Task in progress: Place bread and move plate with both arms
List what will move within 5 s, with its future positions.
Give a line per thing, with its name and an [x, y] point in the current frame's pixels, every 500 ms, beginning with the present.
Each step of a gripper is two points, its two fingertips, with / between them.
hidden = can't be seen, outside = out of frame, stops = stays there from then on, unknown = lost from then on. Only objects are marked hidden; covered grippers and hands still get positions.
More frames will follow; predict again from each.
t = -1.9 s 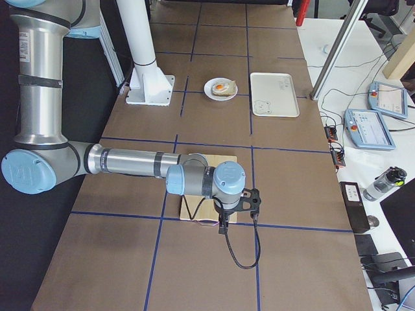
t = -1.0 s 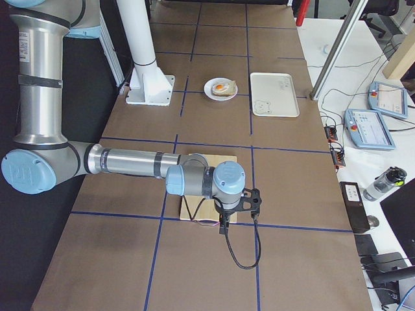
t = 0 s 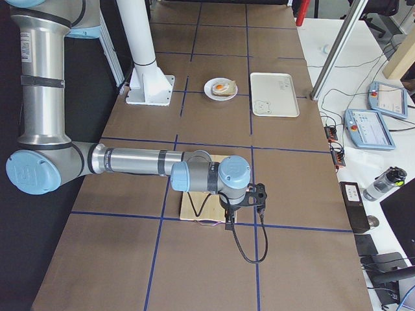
plain bread slice: hidden hidden [211, 188] [211, 188] [211, 188] [211, 188] [211, 188] [211, 188] [211, 188] [211, 187] [221, 175]
robot's right gripper: [229, 201]/[228, 225] [234, 196]/[234, 220] [230, 188]/[228, 209] [222, 178]/[219, 197] [216, 179]/[214, 197] [212, 184]/[211, 196] [210, 187]/[208, 198] [209, 188]/[207, 198] [208, 189]/[207, 198] [208, 192]/[208, 194] [213, 187]/[213, 187]

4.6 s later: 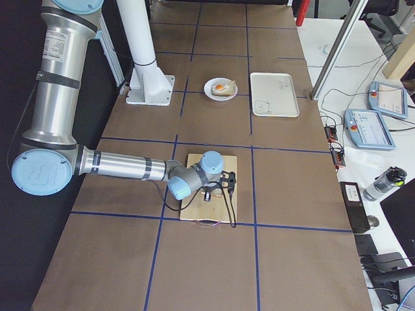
plain bread slice: [211, 187] [222, 173] [232, 159] [243, 139] [251, 103] [231, 90] [220, 85] stops
robot's left gripper: outside/[231, 0] outside/[231, 0] outside/[231, 1] outside/[231, 1] outside/[232, 1] outside/[232, 1] outside/[232, 1] outside/[231, 1] outside outside [239, 4]/[240, 5]
robot's right gripper: [208, 192]/[208, 193] [214, 186]/[214, 187] [225, 175]/[225, 176] [246, 130]/[246, 131] [241, 87]/[241, 88] [220, 82]/[220, 82] [217, 87]/[217, 87] [217, 89]/[217, 90] [224, 82]/[222, 93] [237, 85]/[236, 99] [244, 99]/[246, 112]

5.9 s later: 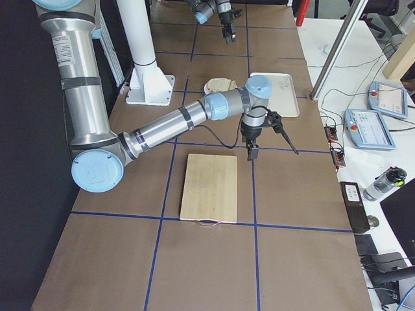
plain bread slice: [220, 85] [220, 85] [220, 85] [220, 85] [220, 85] [220, 85] [221, 86] [221, 87] [227, 84] [234, 80] [245, 78]
round white plate: [220, 89] [220, 89] [220, 89] [220, 89] [220, 89] [221, 90] [221, 90] [222, 91] [227, 87] [234, 82] [244, 79]
bread slice with fried egg: [224, 88] [224, 88] [224, 88] [224, 88] [224, 88] [224, 88] [224, 89] [225, 90] [230, 87] [237, 82] [247, 81]
robot's left gripper: [228, 44]/[233, 42] [224, 62]/[228, 61] [218, 72]/[222, 71] [216, 77]/[220, 76] [215, 80]/[218, 79] [215, 80]/[217, 80] [215, 83]/[218, 83] [216, 83]/[217, 83] [219, 78]/[219, 78] [225, 73]/[226, 72] [239, 70]/[240, 70]
robot's right gripper: [244, 143]/[250, 160] [244, 151]/[248, 169] [245, 154]/[248, 172] [244, 155]/[248, 173] [244, 155]/[247, 173] [244, 155]/[247, 174] [244, 156]/[247, 174] [245, 157]/[248, 175] [245, 158]/[248, 176] [243, 161]/[246, 179] [242, 163]/[245, 182]

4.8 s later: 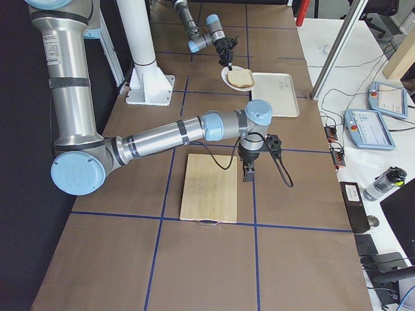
plain bread slice: [239, 77] [256, 80] [273, 83] [281, 86] [280, 89] stops
round white plate: [238, 78] [254, 81] [271, 84] [278, 87] [277, 89] stops
bread slice with fried egg: [241, 80] [257, 83] [274, 85] [281, 88] stops
robot's left gripper: [233, 70]/[234, 70] [255, 73]/[255, 73] [266, 78]/[267, 78] [267, 81]/[267, 81] [264, 83]/[269, 79] [260, 69]/[271, 66] [257, 45]/[265, 46] [255, 18]/[259, 22] outside/[250, 5] outside outside
robot's right gripper: [242, 162]/[245, 181] [240, 167]/[243, 186] [239, 170]/[242, 190] [240, 171]/[243, 190] [240, 170]/[244, 190] [240, 170]/[244, 190] [240, 172]/[243, 192] [235, 186]/[238, 208] [222, 198]/[223, 221] [219, 200]/[219, 223] [218, 199]/[218, 222]

